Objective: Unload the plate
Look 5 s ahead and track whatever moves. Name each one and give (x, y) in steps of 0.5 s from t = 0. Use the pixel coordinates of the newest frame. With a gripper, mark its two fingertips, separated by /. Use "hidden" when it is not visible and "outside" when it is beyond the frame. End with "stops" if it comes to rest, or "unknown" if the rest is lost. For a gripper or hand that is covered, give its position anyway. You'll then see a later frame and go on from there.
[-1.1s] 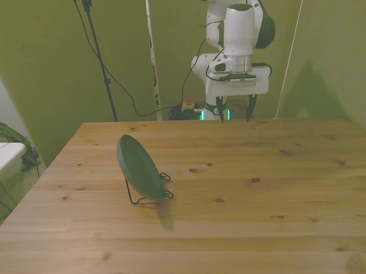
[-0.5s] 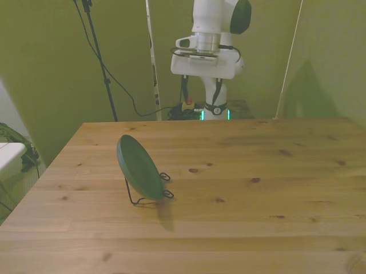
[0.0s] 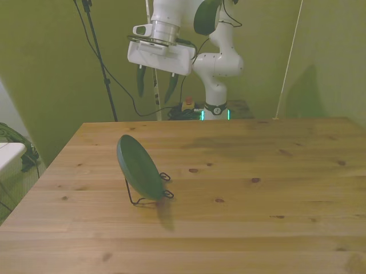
green plate: (140, 167) (140, 167) (140, 167) (140, 167) (140, 167) (140, 167) (140, 167) (142, 169) (142, 169) (141, 167) (146, 158)
black wire plate stand: (145, 182) (145, 182) (145, 182) (145, 182) (145, 182) (145, 182) (145, 182) (151, 184) stops
gripper: (144, 95)/(167, 102) (120, 109)/(145, 116) (122, 120)/(149, 125) (106, 130)/(133, 138) (111, 140)/(140, 147) (111, 140)/(139, 148) (114, 144)/(132, 150) (118, 145)/(123, 147) (120, 146)/(120, 146) (118, 142)/(118, 142) (123, 131)/(123, 131)

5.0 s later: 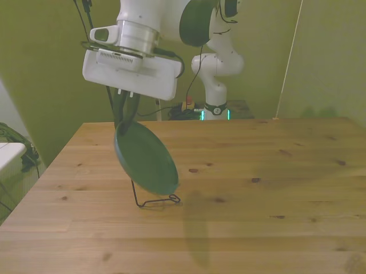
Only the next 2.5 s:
green plate: (146, 158) (198, 171) (243, 188) (239, 205) (238, 210) (240, 212)
gripper: (123, 131)/(123, 131) (170, 148)/(170, 148) (208, 170)/(208, 170) (206, 193)/(206, 193) (204, 199)/(204, 199) (199, 197)/(204, 197)

